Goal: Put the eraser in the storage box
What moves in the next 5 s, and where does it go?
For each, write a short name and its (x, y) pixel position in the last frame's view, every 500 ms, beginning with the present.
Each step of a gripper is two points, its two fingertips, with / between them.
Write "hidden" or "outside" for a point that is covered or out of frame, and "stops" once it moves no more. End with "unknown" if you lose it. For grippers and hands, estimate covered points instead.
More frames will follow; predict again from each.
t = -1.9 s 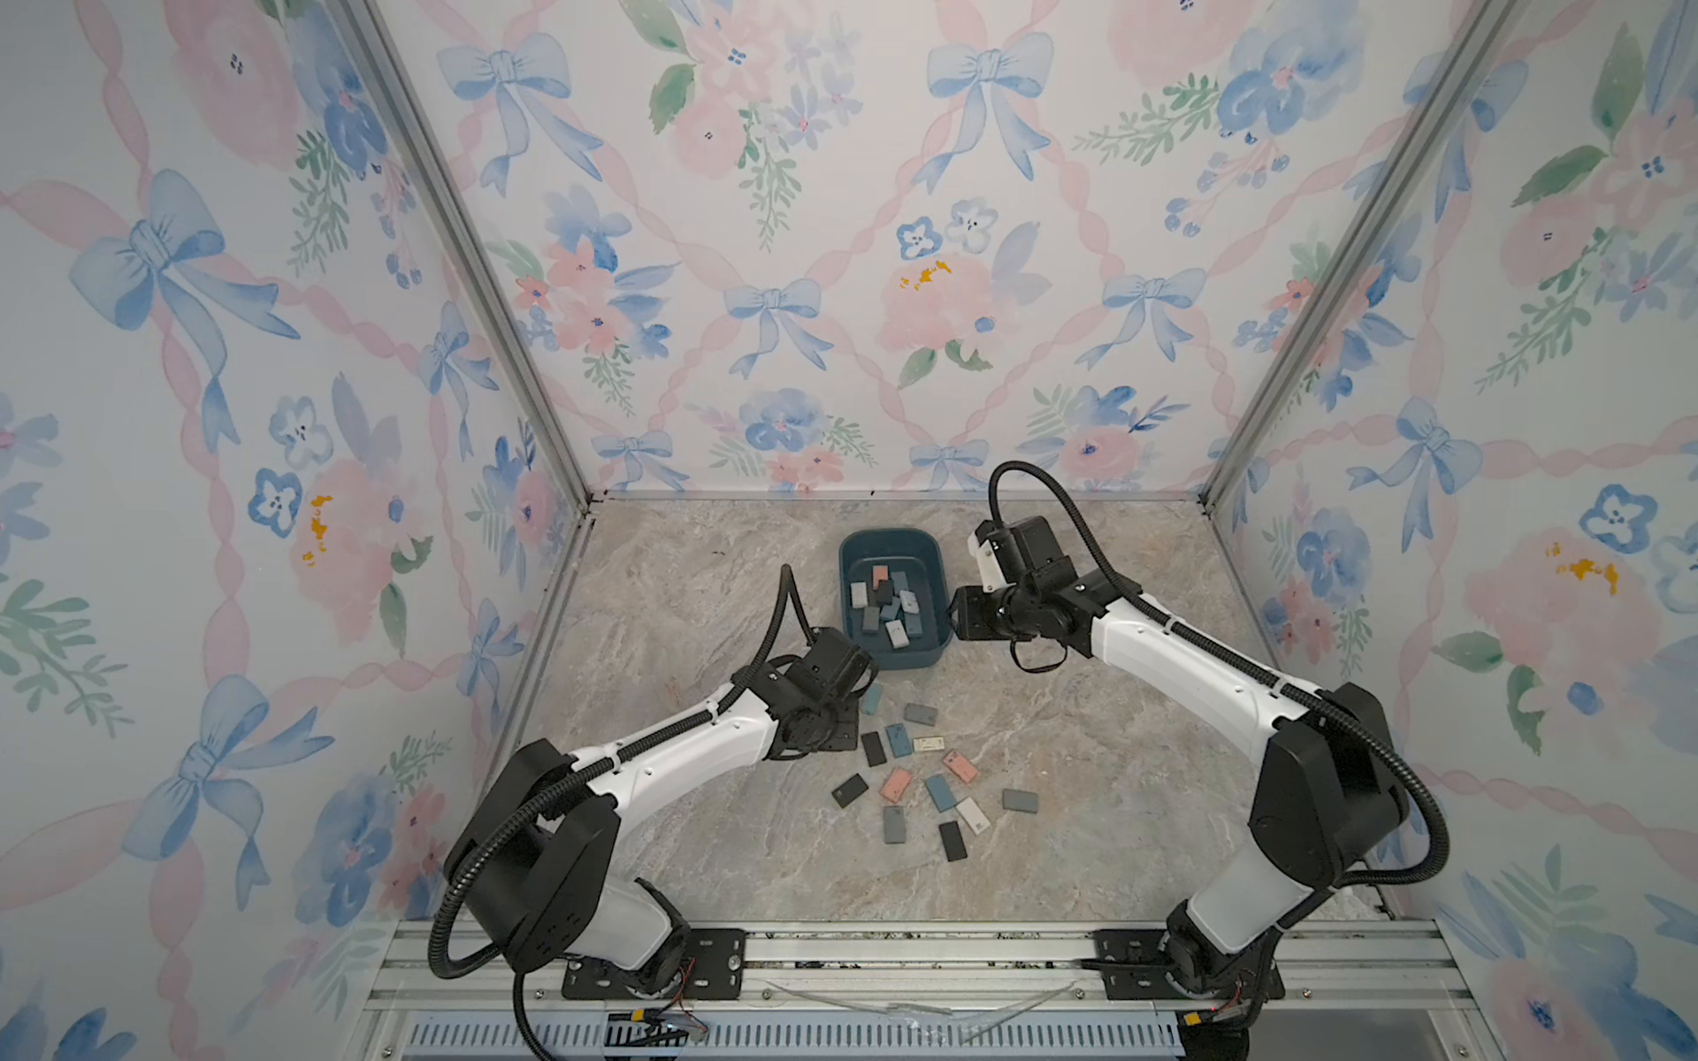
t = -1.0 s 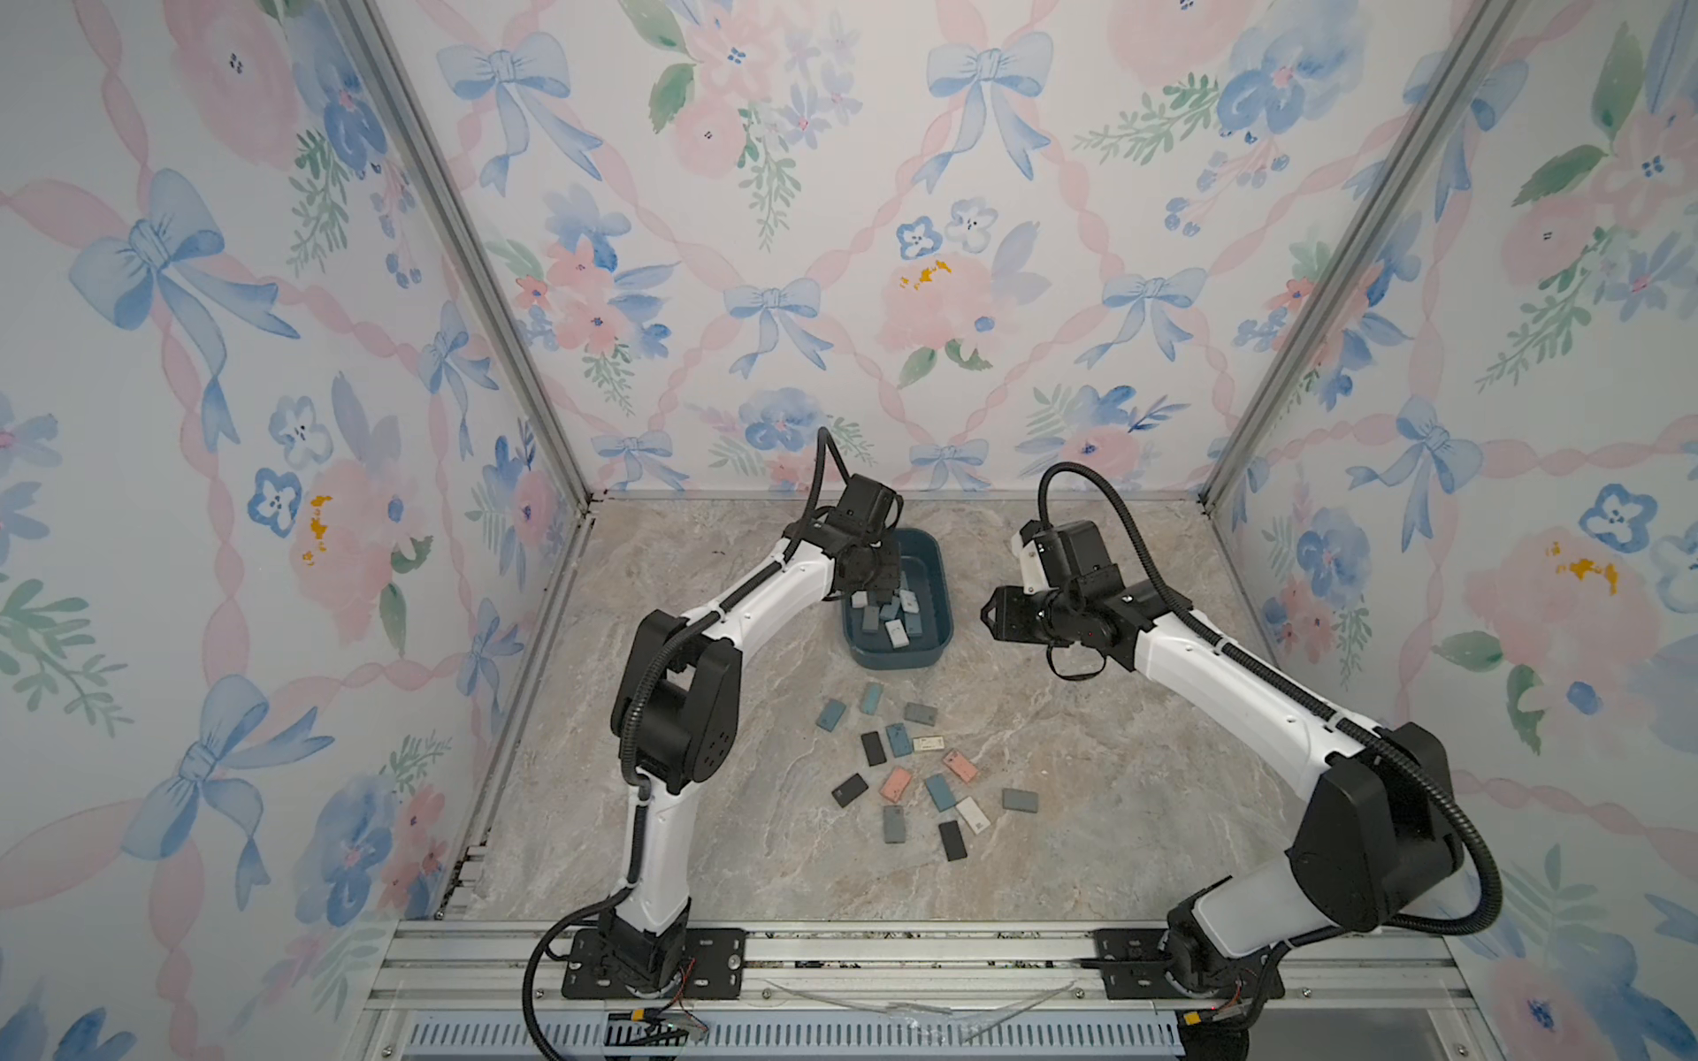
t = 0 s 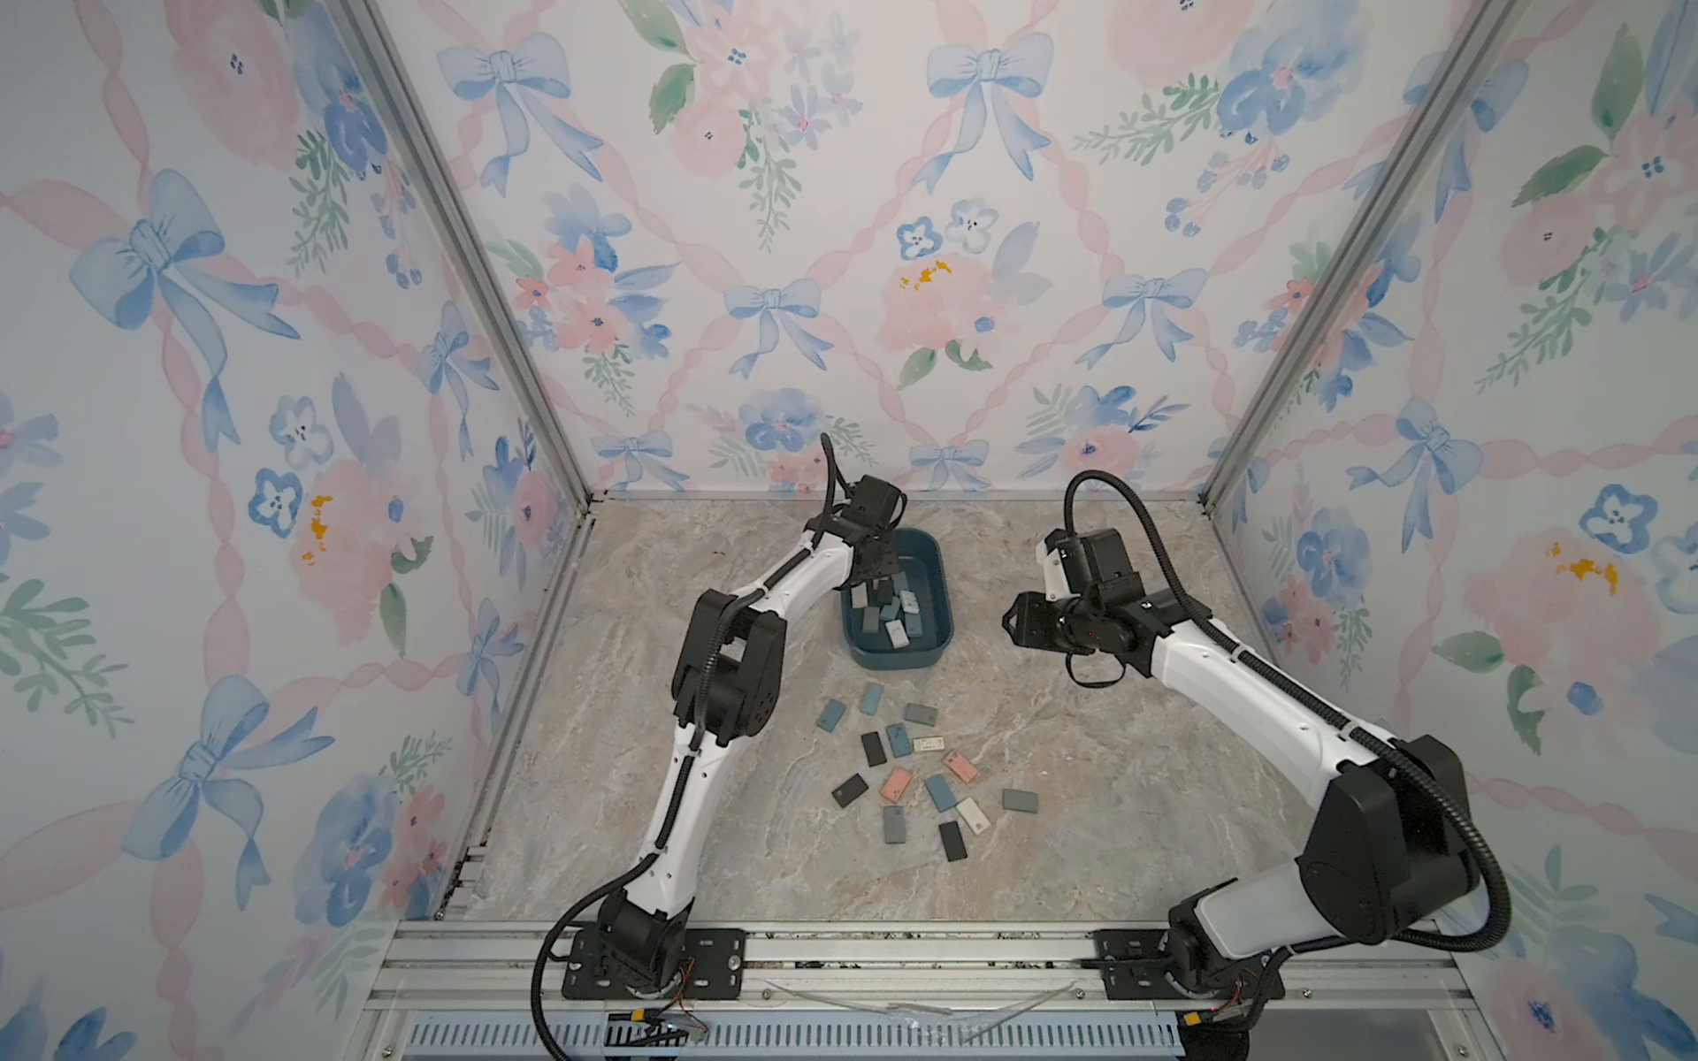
robot's left gripper: (868, 564)/(878, 562) (865, 570)/(877, 568) (862, 571)/(881, 567) (875, 560)/(895, 557) (913, 513)/(936, 512) (883, 548)/(910, 549) (860, 564)/(888, 565) (851, 575)/(879, 575) (851, 574)/(879, 574) (851, 573)/(878, 573) (840, 587)/(867, 587)
robot's right gripper: (1005, 621)/(1030, 625) (1004, 624)/(1029, 627) (1004, 624)/(1029, 628) (1007, 623)/(1033, 626) (1017, 687)/(1048, 687) (1011, 773)/(1057, 771) (996, 792)/(1048, 792) (996, 801)/(1046, 802) (1005, 799)/(1039, 800) (1005, 798)/(1035, 799) (989, 745)/(1021, 744)

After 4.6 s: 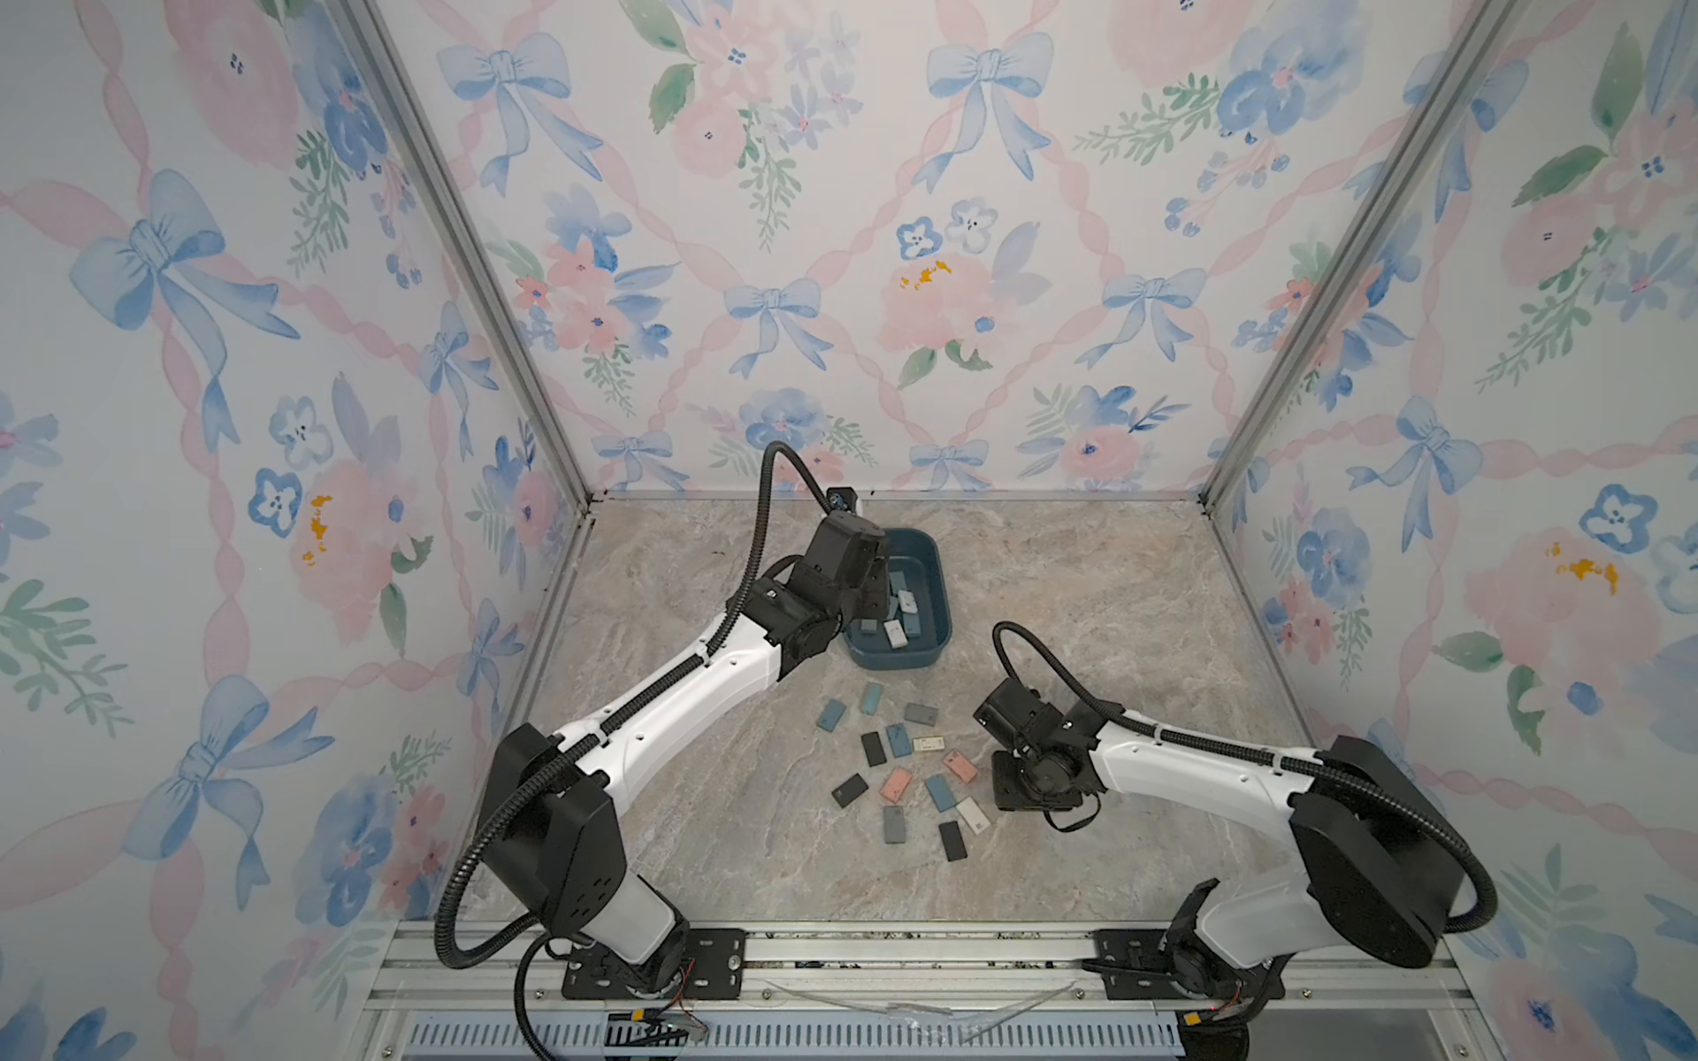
robot's left gripper: (851, 574)/(878, 574) (833, 590)/(860, 589) (804, 597)/(831, 594) (796, 601)/(823, 597) (793, 598)/(820, 594) (790, 600)/(817, 596) (786, 603)/(813, 598) (791, 635)/(819, 632) (824, 677)/(851, 681) (824, 701)/(850, 707) (818, 721)/(843, 728)
robot's right gripper: (1002, 795)/(1032, 795) (982, 716)/(1013, 715) (925, 619)/(953, 615) (902, 574)/(928, 571) (894, 572)/(920, 570) (893, 576)/(920, 574) (890, 575)/(917, 573) (890, 556)/(919, 554) (922, 547)/(953, 545) (959, 570)/(990, 570) (977, 579)/(1010, 581)

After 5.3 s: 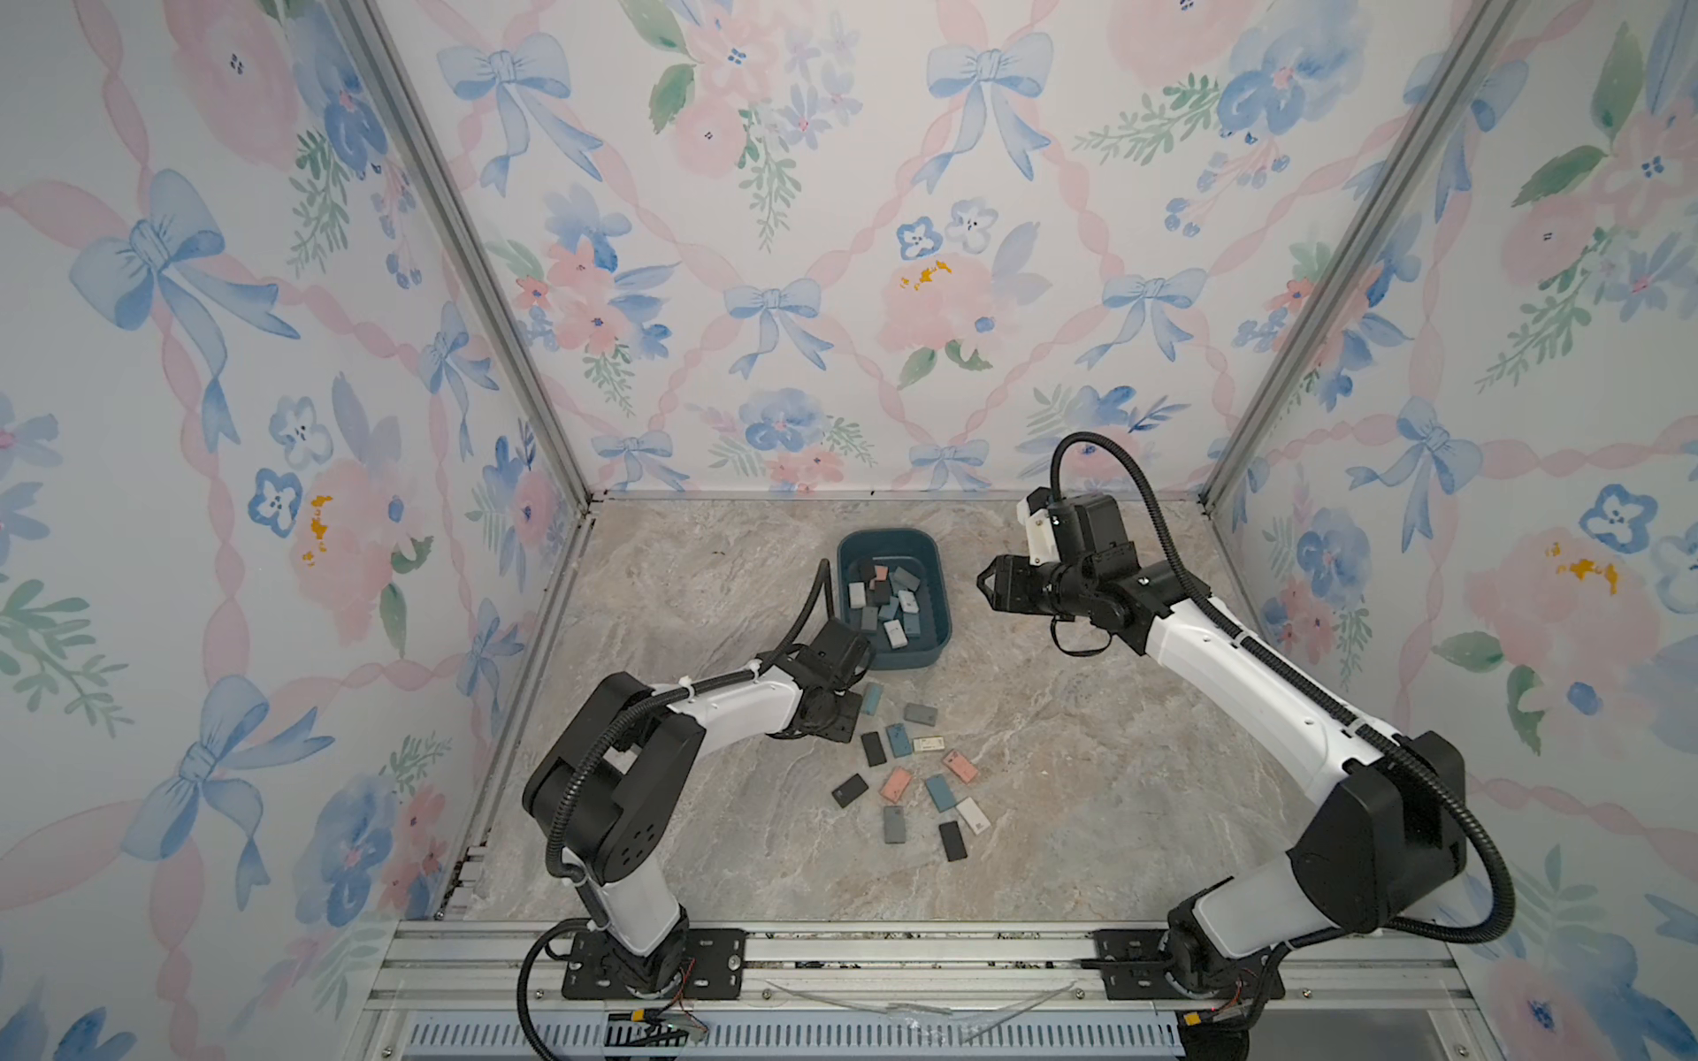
robot's left gripper: (824, 717)/(840, 722) (827, 717)/(838, 720) (832, 696)/(842, 699) (870, 628)/(881, 629) (903, 614)/(913, 615) (916, 616)/(924, 615) (920, 622)/(930, 621) (921, 620)/(938, 617) (917, 612)/(936, 609) (875, 562)/(896, 560) (820, 581)/(842, 578)
robot's right gripper: (980, 580)/(1012, 583) (980, 578)/(1012, 581) (977, 575)/(1009, 579) (981, 574)/(1012, 578) (1010, 584)/(1042, 590) (1026, 589)/(1057, 596) (1027, 596)/(1059, 604) (1026, 596)/(1057, 604) (1030, 592)/(1061, 600) (1005, 651)/(1037, 652) (960, 716)/(996, 709)

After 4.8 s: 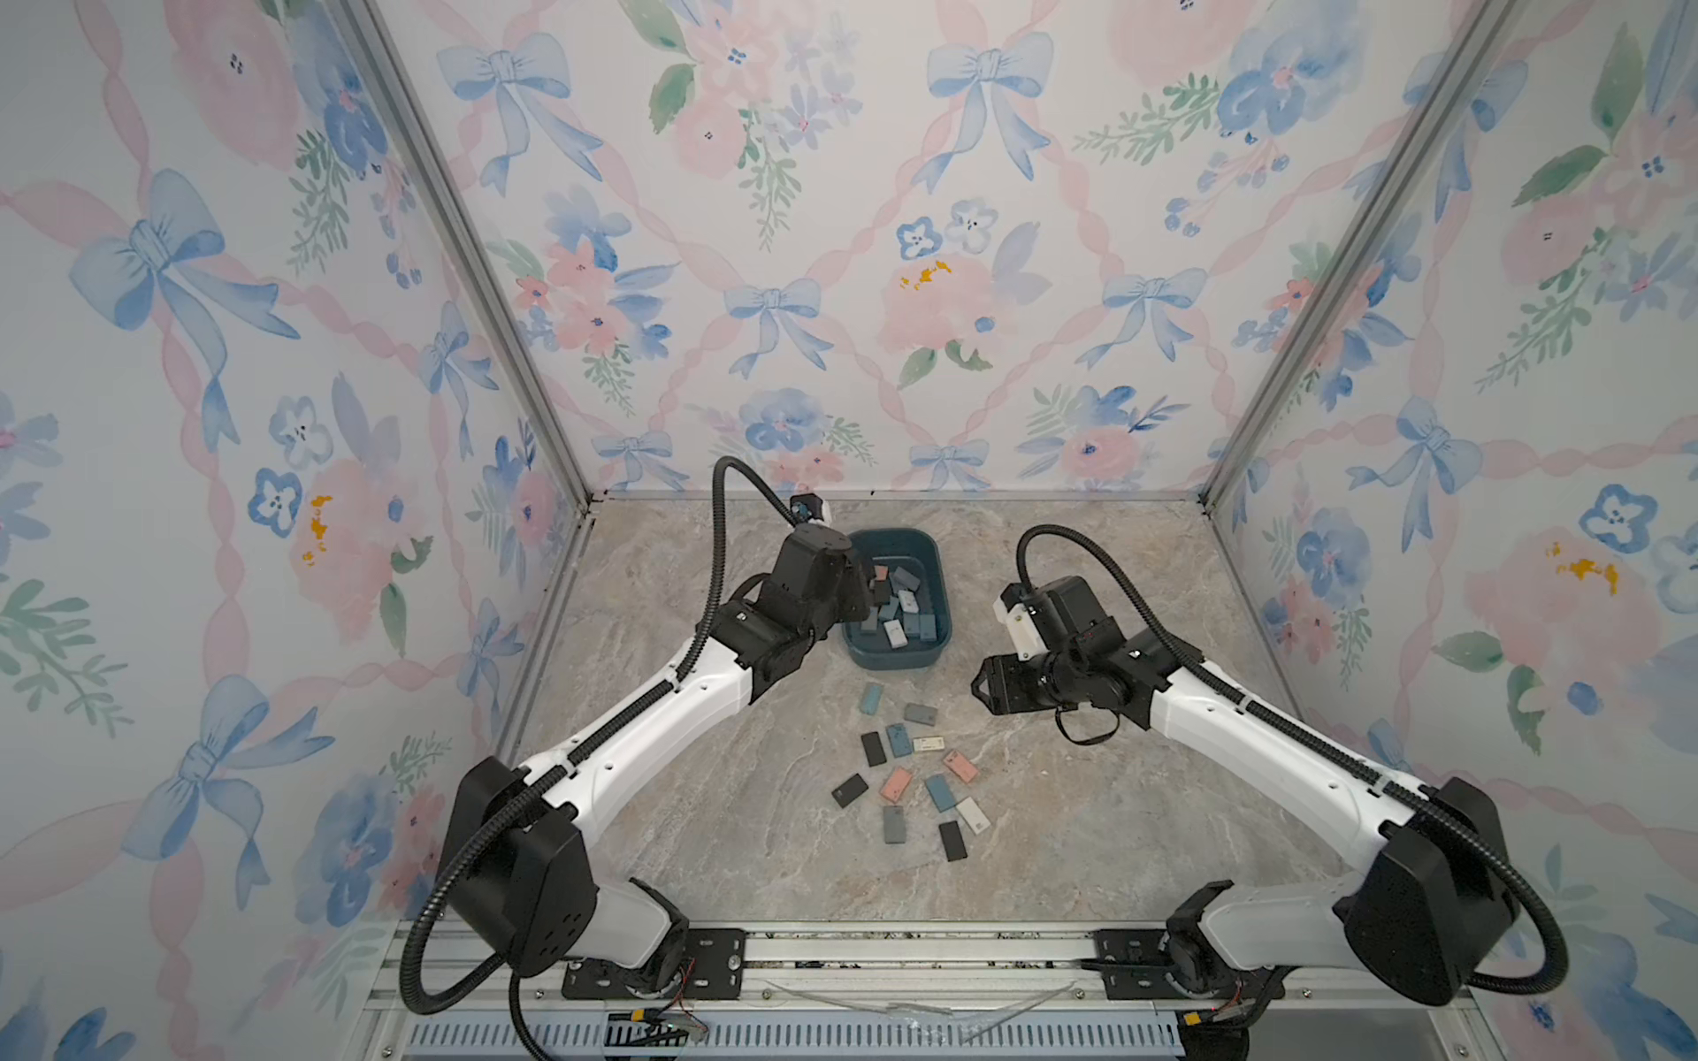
robot's left gripper: (836, 575)/(857, 572) (810, 588)/(832, 585) (802, 608)/(826, 605) (797, 612)/(821, 609) (795, 615)/(818, 612) (793, 617)/(817, 614) (793, 618)/(816, 615) (792, 619)/(816, 616) (796, 629)/(819, 626) (809, 637)/(831, 635) (813, 640)/(835, 638)
robot's right gripper: (972, 691)/(1007, 687) (949, 749)/(987, 738) (949, 776)/(987, 764) (950, 781)/(985, 770) (952, 775)/(985, 764) (961, 770)/(983, 762) (966, 768)/(980, 762) (968, 720)/(982, 715) (935, 624)/(949, 619) (913, 591)/(927, 587) (913, 595)/(926, 592)

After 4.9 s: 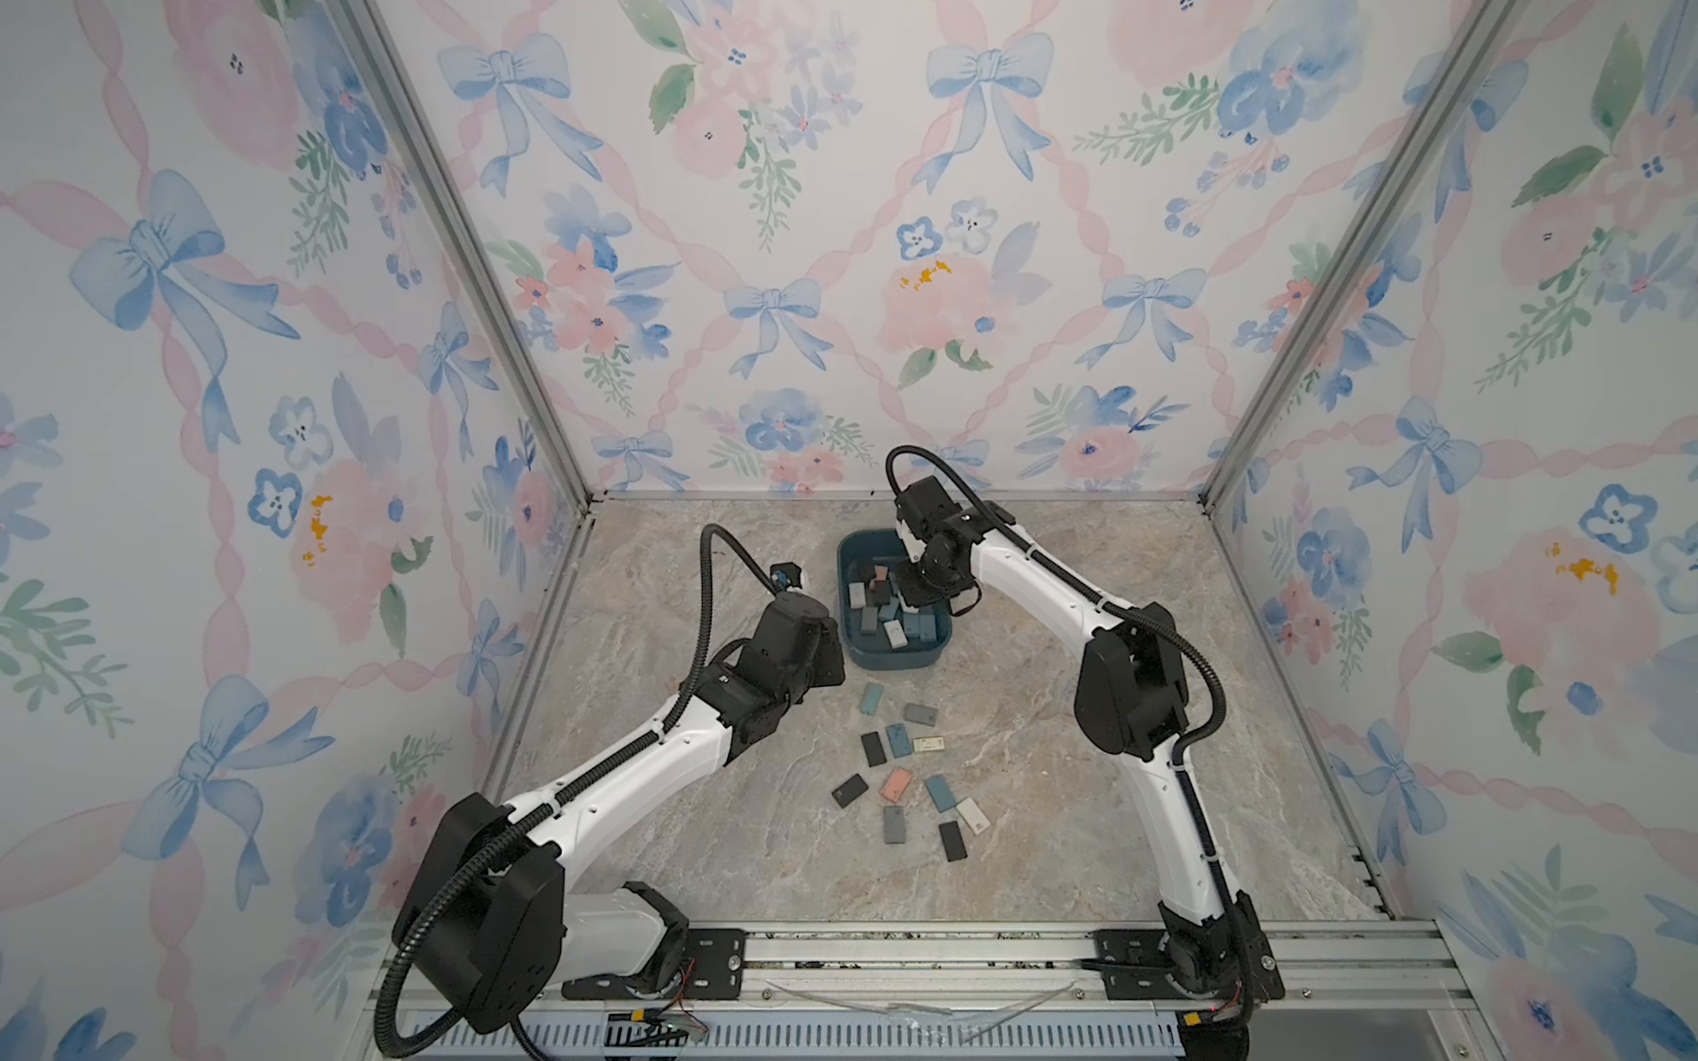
robot's left gripper: (812, 640)/(835, 638) (813, 641)/(835, 638) (814, 641)/(835, 638) (813, 643)/(837, 640) (812, 663)/(838, 664) (835, 742)/(871, 755) (823, 777)/(870, 803) (826, 779)/(864, 803) (841, 783)/(856, 793) (843, 784)/(855, 791) (858, 730)/(869, 735)
robot's right gripper: (912, 595)/(925, 591) (911, 601)/(925, 597) (907, 601)/(928, 596) (908, 596)/(930, 591) (929, 574)/(955, 569) (969, 611)/(998, 608) (978, 622)/(1006, 620) stops

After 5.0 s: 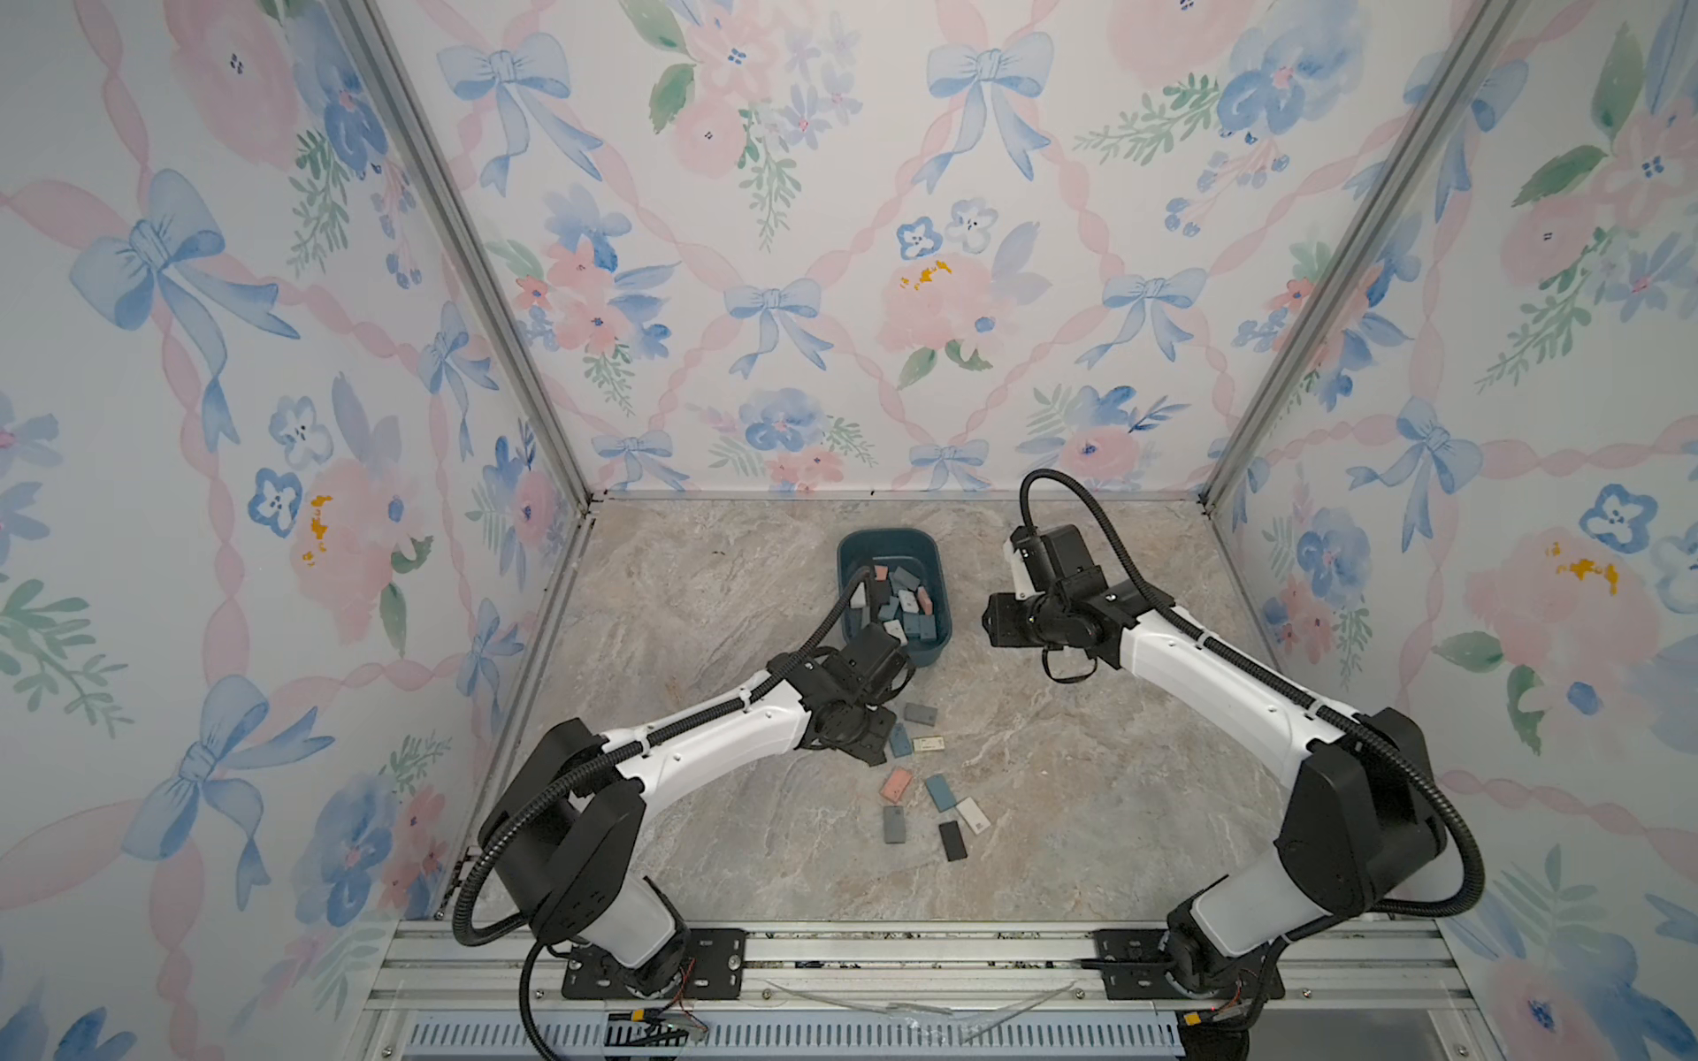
robot's left gripper: (858, 730)/(869, 735) (886, 624)/(897, 629) (916, 615)/(925, 621) (920, 630)/(929, 635) (917, 620)/(935, 629) (906, 609)/(925, 617) (888, 581)/(909, 586) (856, 610)/(878, 614) (827, 623)/(852, 626) stops
robot's right gripper: (985, 621)/(1013, 620) (1001, 613)/(1029, 614) (1026, 619)/(1055, 621) (1028, 622)/(1056, 625) (1026, 625)/(1055, 628) (1024, 637)/(1052, 639) (994, 675)/(1023, 673) (978, 738)/(1008, 732) (967, 800)/(1000, 790) (966, 825)/(1000, 815) (966, 830)/(998, 820)

